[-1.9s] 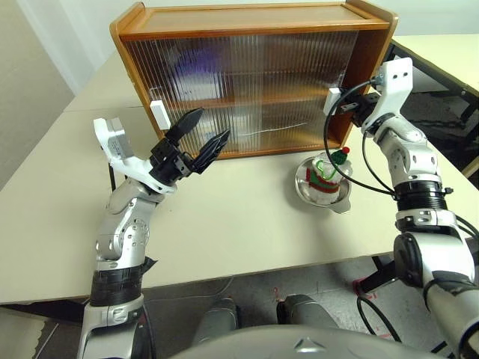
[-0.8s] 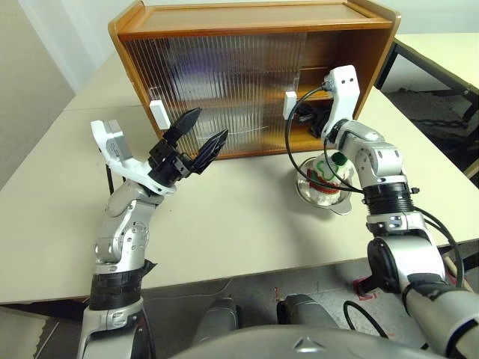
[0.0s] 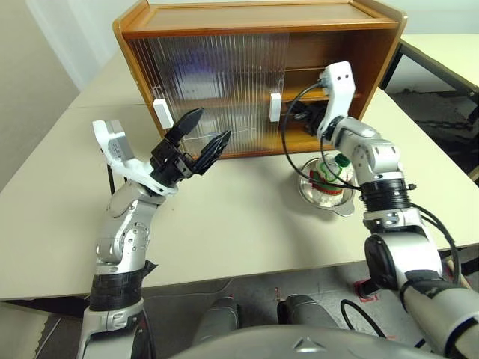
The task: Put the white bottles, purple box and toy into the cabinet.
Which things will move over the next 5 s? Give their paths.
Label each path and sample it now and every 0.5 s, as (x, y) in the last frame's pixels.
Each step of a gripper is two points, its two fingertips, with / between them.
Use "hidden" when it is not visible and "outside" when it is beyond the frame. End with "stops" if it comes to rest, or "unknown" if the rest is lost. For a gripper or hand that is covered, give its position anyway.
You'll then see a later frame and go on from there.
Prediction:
white plush toy with green hat: (327, 178) (327, 178) (327, 178) (331, 179) (332, 179) (332, 178) (333, 175) (338, 138) (332, 102) (338, 75) (332, 69)
left gripper: (204, 108)/(231, 130) (208, 110)/(234, 132) (208, 112)/(234, 134) (207, 112)/(234, 134) (207, 111)/(234, 133) (205, 109)/(232, 131) (206, 108)/(233, 131) (213, 110)/(239, 133) (215, 111)/(241, 135) (209, 114)/(236, 137) (209, 114)/(237, 136)
right gripper: (288, 106)/(293, 104) (322, 129)/(330, 119) (340, 158)/(352, 144) (346, 178)/(360, 165) (339, 183)/(355, 172) (330, 180)/(346, 169) (335, 175)/(344, 168) (341, 140)/(348, 134) (334, 105)/(341, 101) (340, 77)/(347, 73) (333, 68)/(340, 64)

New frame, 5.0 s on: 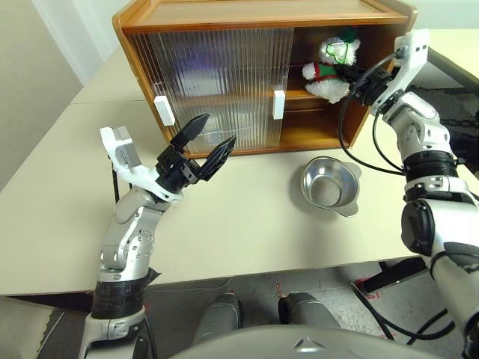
white plush toy with green hat: (332, 69) (320, 64) (321, 64) (318, 66) (317, 68) (318, 68) (319, 67) stops
right gripper: (333, 68)/(340, 64) (321, 64)/(329, 60) (322, 64)/(338, 58) (328, 66)/(350, 56) (340, 89)/(362, 79) (357, 140)/(367, 129) (373, 191)/(372, 179) (364, 213)/(366, 196) (354, 222)/(359, 204) (349, 221)/(352, 202) (349, 210)/(349, 203)

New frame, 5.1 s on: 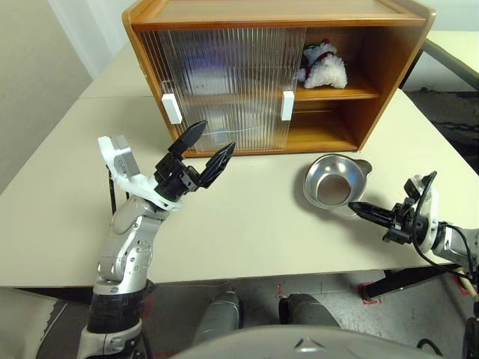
steel bowl with handles: (335, 182) (336, 166) (322, 130) (322, 128) (325, 123) (320, 119) (319, 120) (318, 120) (312, 120) stops
right gripper: (349, 207)/(349, 203) (348, 191)/(348, 188) (327, 152)/(327, 147) (320, 146)/(320, 141) (319, 138)/(320, 134) (311, 135)/(313, 128) (312, 143)/(315, 133) (314, 151)/(318, 138) (270, 168)/(275, 160) (247, 137)/(248, 134) (263, 107)/(264, 103)

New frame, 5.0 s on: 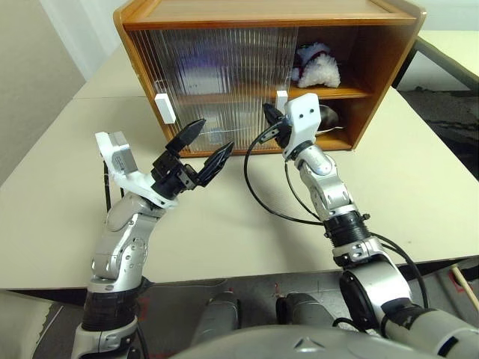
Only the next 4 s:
ribbed glass sliding door with white handle: (232, 93) (257, 91) (290, 90) (317, 90) stops
left gripper: (206, 119)/(234, 142) (207, 120)/(234, 143) (207, 120)/(235, 143) (208, 119)/(236, 143) (205, 122)/(233, 145) (202, 125)/(229, 147) (188, 136)/(216, 154) (140, 173)/(176, 177) (123, 192)/(162, 190)
right gripper: (263, 107)/(264, 103) (293, 101)/(295, 97) (324, 101)/(328, 98) (350, 99)/(356, 97) (341, 112)/(358, 108) (333, 126)/(359, 119) (341, 147)/(374, 136) (343, 173)/(375, 164) (344, 185)/(375, 178)

